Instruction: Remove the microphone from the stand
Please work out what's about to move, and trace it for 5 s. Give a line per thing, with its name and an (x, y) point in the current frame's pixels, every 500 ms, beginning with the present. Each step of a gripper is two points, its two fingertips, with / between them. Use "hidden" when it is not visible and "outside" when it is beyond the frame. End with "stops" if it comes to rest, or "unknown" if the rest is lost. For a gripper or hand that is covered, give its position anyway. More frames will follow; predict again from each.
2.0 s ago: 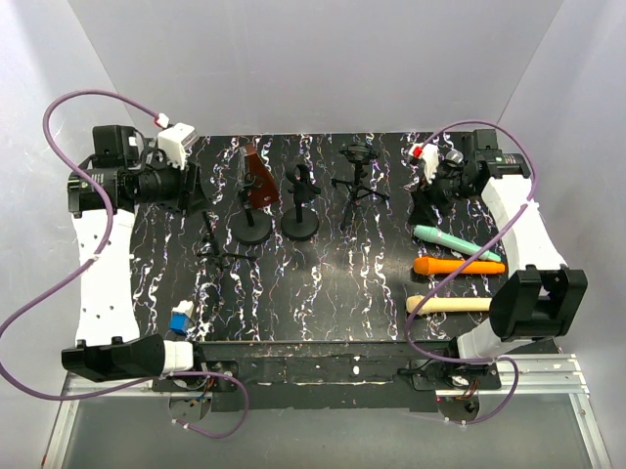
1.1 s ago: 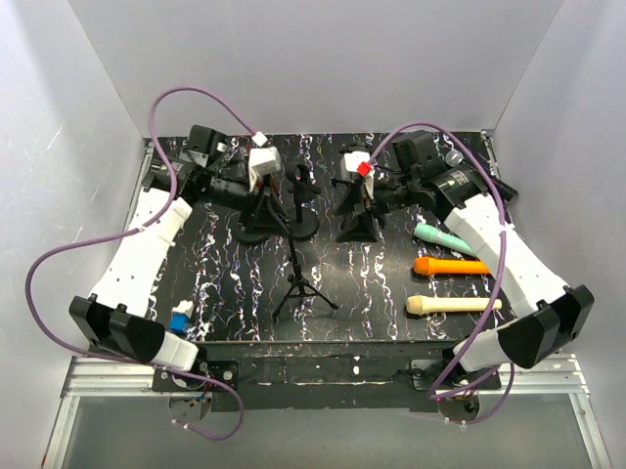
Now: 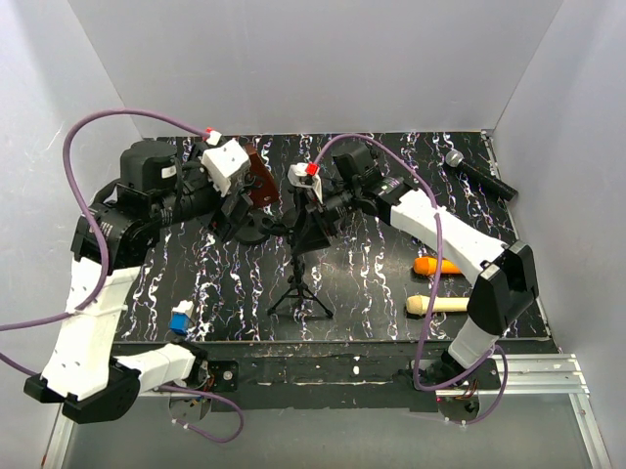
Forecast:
black tripod microphone stand: (297, 272) (308, 271) (314, 271) (311, 270) (311, 269) (311, 269) (311, 269) (311, 269) (312, 269) (320, 265) (334, 258)
robot's left gripper: (225, 183)/(252, 215) (231, 187)/(258, 215) (258, 189)/(281, 216) (291, 192)/(309, 208) (300, 193)/(304, 200) (298, 181)/(309, 194) (284, 195)/(295, 198) (293, 204)/(298, 203) (298, 206)/(300, 206) (306, 202)/(307, 204) (307, 190)/(308, 198)
robot's right gripper: (290, 252)/(286, 241) (299, 241)/(299, 241) (318, 223)/(318, 223) (309, 239)/(318, 222) (333, 237)/(342, 220) (334, 259)/(336, 242) (335, 263)/(336, 245) (337, 270)/(338, 253) (337, 270)/(338, 253) (338, 268)/(338, 251) (340, 262)/(335, 243)

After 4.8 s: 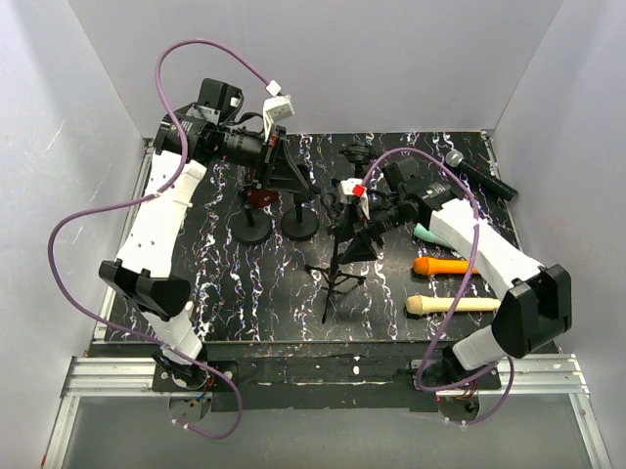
robot's left gripper: (308, 188)/(309, 190) (294, 216)/(299, 237) (319, 208)/(333, 217) (330, 204)/(334, 207) (321, 214)/(320, 218) (302, 229)/(299, 237) (302, 227)/(299, 236) (300, 227)/(298, 236) (301, 224)/(299, 233) stops
robot's right gripper: (339, 261)/(336, 242) (343, 261)/(337, 242) (353, 261)/(354, 239) (354, 261)/(358, 241) (353, 268)/(353, 248) (340, 269)/(340, 249) (334, 275)/(332, 261) (332, 268)/(332, 267) (334, 272)/(331, 258) (347, 285)/(343, 253) (337, 277)/(338, 260)

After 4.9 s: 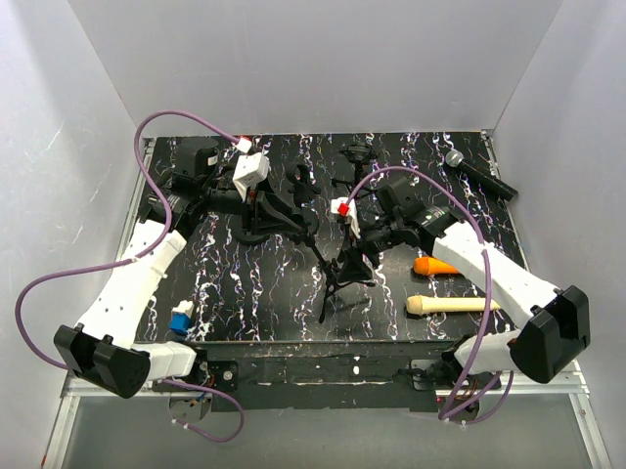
robot's right gripper: (337, 279)/(337, 261) (333, 265)/(337, 254) (344, 286)/(348, 276) (336, 264)/(337, 245) (334, 261)/(333, 247) (334, 264)/(332, 253) (332, 261)/(332, 260) (332, 261)/(332, 260) (340, 279)/(335, 266) (345, 273)/(344, 247) (337, 268)/(339, 253)

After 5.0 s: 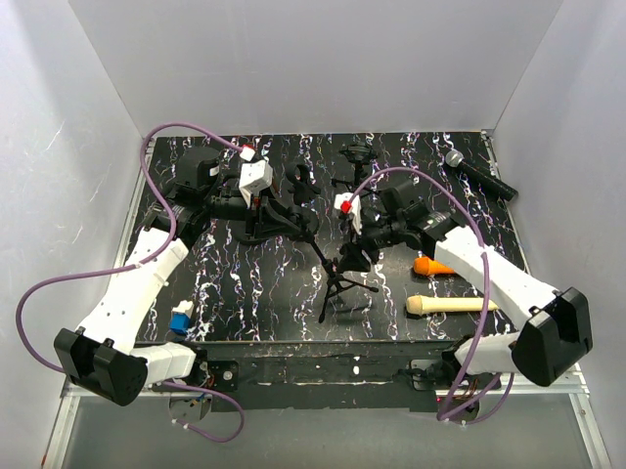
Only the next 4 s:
black tripod microphone stand: (327, 265) (327, 265) (327, 265) (327, 265) (327, 265) (327, 265) (326, 265) (324, 270) (320, 279)
robot's left gripper: (301, 222)/(301, 229) (301, 224)/(301, 231) (300, 224)/(300, 232) (300, 224)/(300, 232) (300, 224)/(300, 232) (301, 225)/(301, 233) (302, 225)/(302, 232) (309, 221)/(310, 228) (303, 200)/(309, 224)
robot's right gripper: (337, 267)/(339, 253) (336, 268)/(337, 256) (335, 265)/(338, 255) (343, 267)/(348, 258) (344, 270)/(348, 257) (335, 260)/(339, 248) (350, 271)/(355, 259) (360, 263)/(367, 246) (384, 228)/(402, 207)

